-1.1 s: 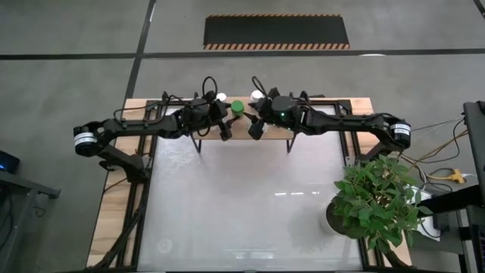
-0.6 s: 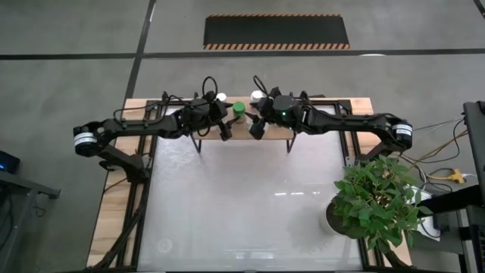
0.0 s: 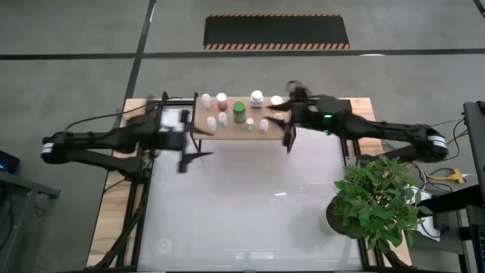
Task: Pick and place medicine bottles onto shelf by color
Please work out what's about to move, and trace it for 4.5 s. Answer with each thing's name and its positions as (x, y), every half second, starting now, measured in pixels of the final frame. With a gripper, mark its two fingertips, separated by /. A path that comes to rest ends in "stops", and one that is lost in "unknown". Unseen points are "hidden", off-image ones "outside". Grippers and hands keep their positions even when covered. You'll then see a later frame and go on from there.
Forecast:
robot's left gripper: (221, 129)/(220, 144) (187, 145)/(187, 154) (181, 164)/(181, 165) stops
robot's right gripper: (261, 116)/(263, 108) (299, 130)/(300, 124) (316, 146)/(316, 143) (313, 161)/(312, 158) (306, 165)/(305, 162) stops

